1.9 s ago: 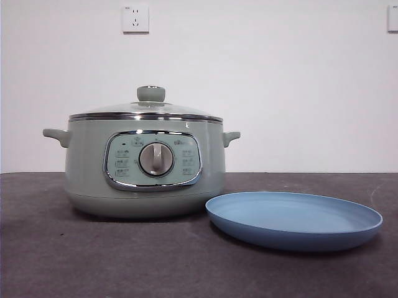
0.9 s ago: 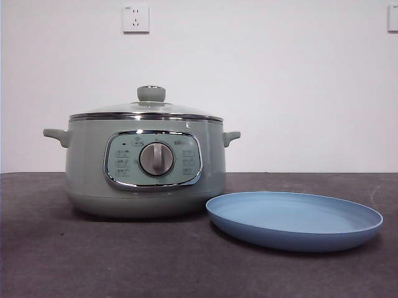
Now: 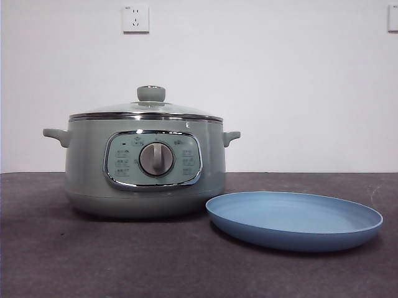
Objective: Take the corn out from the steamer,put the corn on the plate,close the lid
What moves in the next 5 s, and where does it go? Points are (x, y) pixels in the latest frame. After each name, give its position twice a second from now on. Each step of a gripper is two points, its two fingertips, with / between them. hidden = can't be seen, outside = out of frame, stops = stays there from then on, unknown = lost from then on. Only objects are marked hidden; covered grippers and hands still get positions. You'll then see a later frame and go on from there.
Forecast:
glass lid with knob: (147, 110) (147, 110) (147, 110) (147, 110) (147, 110) (147, 110) (146, 106) (125, 58) (107, 16) hidden hidden
left gripper: outside outside (116, 48)/(150, 28) (136, 88)/(173, 78) (140, 101)/(175, 97) (142, 101)/(168, 100) (141, 96)/(167, 95) outside outside outside outside
right gripper: outside outside outside outside outside outside outside outside (282, 0)/(315, 27) (190, 18)/(233, 54) (138, 89)/(186, 106)

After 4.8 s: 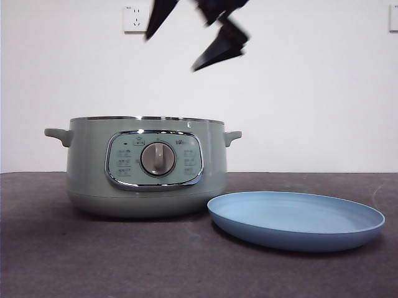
glass lid with knob: hidden hidden hidden hidden hidden hidden hidden (78, 2) (125, 54) (139, 87) (145, 107)
yellow corn cob: hidden hidden hidden (206, 19) (276, 76) (299, 190) (306, 210) stops
left gripper: outside outside outside outside outside outside outside outside (121, 35)/(150, 32) (134, 73)/(161, 71) (141, 97)/(167, 96)
right gripper: (146, 40)/(192, 70) (128, 146)/(179, 148) (133, 168)/(170, 168) (180, 30)/(212, 19) (247, 86)/(280, 72) (266, 189)/(300, 184) (272, 210)/(309, 209) (288, 78)/(352, 102) outside outside outside

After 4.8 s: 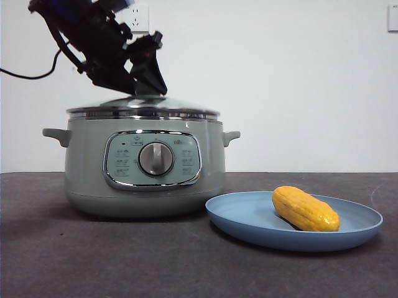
left gripper: (139, 95)/(165, 94) (144, 101)/(170, 100) (143, 101)/(169, 100) (140, 100)/(174, 98) (134, 65)/(167, 59) (129, 40)/(162, 31) outside outside outside outside outside

